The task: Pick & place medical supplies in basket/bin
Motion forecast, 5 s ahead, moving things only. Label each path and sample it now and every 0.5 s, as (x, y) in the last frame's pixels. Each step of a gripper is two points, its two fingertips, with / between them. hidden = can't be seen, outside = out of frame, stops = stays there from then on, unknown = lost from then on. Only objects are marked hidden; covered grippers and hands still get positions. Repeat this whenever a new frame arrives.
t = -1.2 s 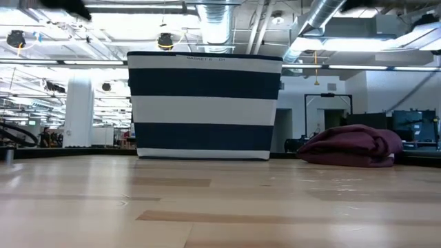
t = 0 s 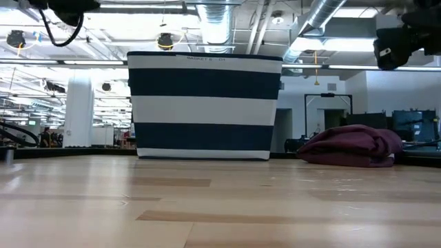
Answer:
robot's left gripper: (101, 7)/(95, 2) (102, 14)/(93, 8) (101, 34)/(93, 32) (97, 29)/(89, 25) (106, 48)/(99, 42) stops
robot's right gripper: (403, 19)/(379, 32) (391, 30)/(372, 46) (391, 30)/(372, 46) (391, 32)/(372, 48) stops

